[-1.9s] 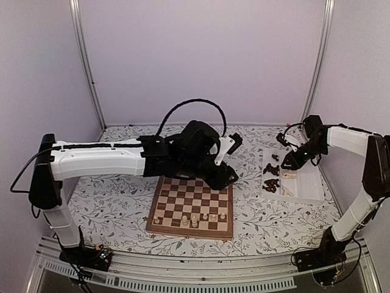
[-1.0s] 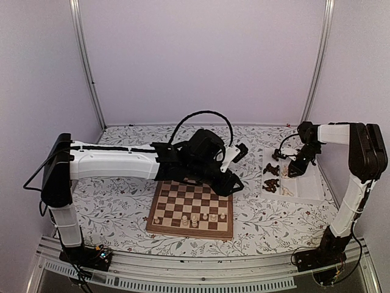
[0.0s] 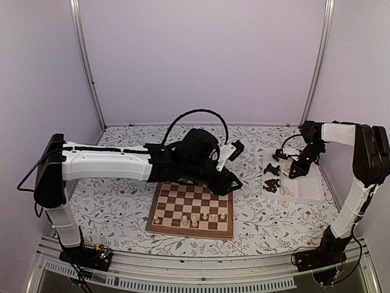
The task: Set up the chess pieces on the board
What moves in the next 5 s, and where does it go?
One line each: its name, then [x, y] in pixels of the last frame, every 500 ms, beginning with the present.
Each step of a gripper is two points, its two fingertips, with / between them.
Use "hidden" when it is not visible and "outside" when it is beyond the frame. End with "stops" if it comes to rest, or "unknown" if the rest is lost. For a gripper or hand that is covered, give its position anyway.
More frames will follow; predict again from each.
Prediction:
white pawn: [286, 172] [286, 169] [285, 165] [285, 159] [285, 160] [285, 160] [281, 161] [280, 161] [279, 161] [252, 156] [223, 151]
white pawn: [287, 171] [287, 167] [286, 163] [286, 158] [286, 158] [286, 159] [286, 158] [286, 158] [286, 157] [283, 157] [281, 156]
white bishop: [289, 174] [289, 170] [288, 166] [288, 162] [288, 163] [288, 163] [288, 162] [288, 162] [288, 161] [286, 161] [283, 161]
robot's left gripper: [234, 179]/[242, 186] [245, 173]/[253, 177] [266, 175]/[274, 178] [276, 165]/[283, 169] [279, 160]/[285, 164] [281, 162]/[283, 164] [277, 164]/[280, 165] [277, 162]/[281, 164] [280, 161]/[281, 162] [256, 149]/[257, 149] [171, 186]/[172, 187]
robot's right gripper: [292, 177]/[292, 175] [293, 174]/[293, 172] [291, 170]/[291, 169] [290, 166]/[290, 164] [290, 167]/[290, 166] [290, 167]/[290, 166] [290, 166]/[290, 165] [290, 166]/[290, 165] [290, 165]/[290, 164] [287, 163]/[287, 162] [284, 161]/[284, 160]

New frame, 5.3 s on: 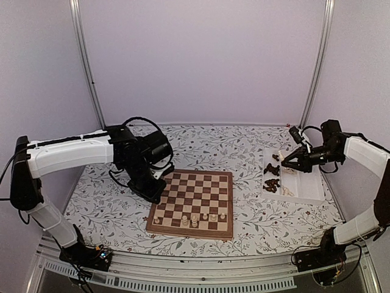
white pawn: [281, 156] [281, 156] [281, 156] [277, 158] [258, 169] [245, 175] [243, 179] [243, 180] [243, 181] [224, 179] hidden
white bishop: [283, 160] [283, 160] [283, 160] [279, 162] [261, 173] [248, 178] [246, 182] [246, 183] [246, 183] [247, 192] [246, 193]
robot's left gripper: [157, 202]/[158, 203] [155, 209]/[157, 209] [157, 212]/[158, 213] [155, 209]/[163, 214] [178, 160]/[189, 164] [217, 163]/[226, 166] [237, 170]/[245, 173] [241, 173]/[246, 175] [243, 177]/[245, 178] [217, 176]/[218, 177] [174, 202]/[176, 203]
robot's right gripper: [283, 163]/[284, 162] [284, 163]/[284, 162] [284, 164]/[284, 162] [284, 164]/[284, 162] [264, 177]/[263, 175] [248, 184]/[248, 182] [247, 186]/[247, 184] [247, 186]/[247, 184] [247, 186]/[247, 184] [248, 197]/[248, 195] [247, 197]/[247, 194]

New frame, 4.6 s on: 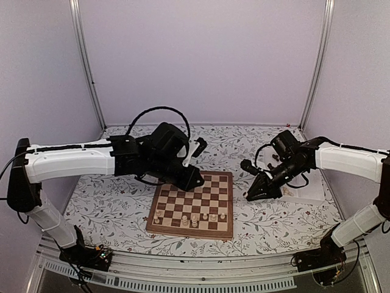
white bishop: [246, 195] [246, 193] [246, 193] [246, 193] [236, 190] [228, 188] [227, 189] [227, 190] hidden [233, 187] [235, 173]
robot's left gripper: [201, 183]/[202, 184] [172, 205]/[173, 206] [169, 212]/[171, 213] [166, 212]/[172, 216] [176, 193]/[184, 197] [213, 184]/[221, 185] [223, 186]/[228, 186] [226, 189]/[230, 189] [227, 192]/[231, 191] [228, 191]/[230, 191] [230, 166]/[231, 166]
robot's right gripper: [248, 199]/[247, 197] [247, 197]/[247, 195] [247, 197]/[247, 195] [247, 197]/[247, 195] [243, 191]/[243, 189] [228, 193]/[228, 191] [227, 193]/[227, 190] [229, 195]/[229, 192] [230, 194]/[229, 192] [231, 189]/[230, 179] [244, 153]/[241, 149]

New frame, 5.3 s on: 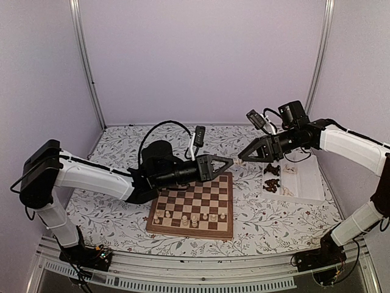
white bishop: [237, 162] [238, 156] [225, 182] [212, 210] [206, 218] [205, 223] stops
robot's left gripper: [231, 161]/[232, 161] [234, 155]/[235, 155] [215, 155]/[221, 155] [156, 154]/[165, 153] [150, 155]/[158, 154] [146, 155]/[155, 155] [146, 158]/[155, 157] [147, 160]/[155, 159] [147, 161]/[156, 160] [148, 163]/[156, 162] [154, 158]/[163, 158]
robot's right gripper: [243, 159]/[239, 158] [241, 158]/[240, 157] [234, 159]/[234, 158] [216, 210]/[216, 208] [210, 222]/[209, 220] [208, 225]/[208, 223] [208, 225]/[208, 222] [208, 227]/[207, 222] [204, 224]/[203, 222] [204, 227]/[203, 221] [218, 215]/[216, 204]

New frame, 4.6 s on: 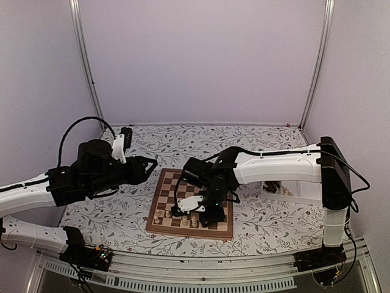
small white chess piece: hidden hidden [291, 171] [291, 171] [291, 171] [289, 172] [287, 174] [287, 175] [289, 170] [282, 176] [263, 183]
robot's left gripper: [148, 163]/[156, 162] [157, 158]/[166, 158] [193, 163]/[201, 165] [214, 175]/[221, 180] [215, 177]/[223, 182] [215, 178]/[223, 182] [215, 179]/[223, 183] [220, 181]/[228, 185] [247, 185]/[255, 189] [254, 186]/[261, 190] [254, 187]/[259, 189]
robot's right gripper: [204, 227]/[203, 220] [224, 205]/[223, 195] [289, 160]/[291, 157] [291, 169]/[293, 166] [292, 172]/[294, 168] [292, 175]/[294, 172] [290, 181]/[292, 177] [290, 187]/[291, 186] [294, 177]/[295, 176] [287, 181]/[288, 180] [267, 187]/[267, 185]

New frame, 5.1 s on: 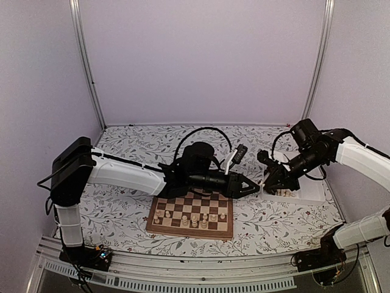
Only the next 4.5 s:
small white chess piece: [261, 184] [260, 188] [260, 191] [257, 179] [255, 167] [256, 146] [259, 141] [260, 140] hidden hidden
robot's left gripper: [255, 187]/[260, 189] [255, 189]/[260, 190] [257, 189]/[258, 189] [257, 187]/[258, 188] [252, 174]/[253, 174] [252, 142]/[253, 142] [256, 143]/[257, 142] [258, 141]/[259, 141] [259, 141]/[260, 141] [261, 143]/[262, 142]
robot's right gripper: [265, 188]/[265, 187] [261, 194]/[261, 193] [261, 194]/[261, 193] [260, 191]/[260, 189] [268, 150]/[271, 141] [265, 142]/[262, 143] [266, 140]/[262, 140] [265, 139]/[262, 139] [264, 138]/[262, 138] [261, 141]/[261, 141]

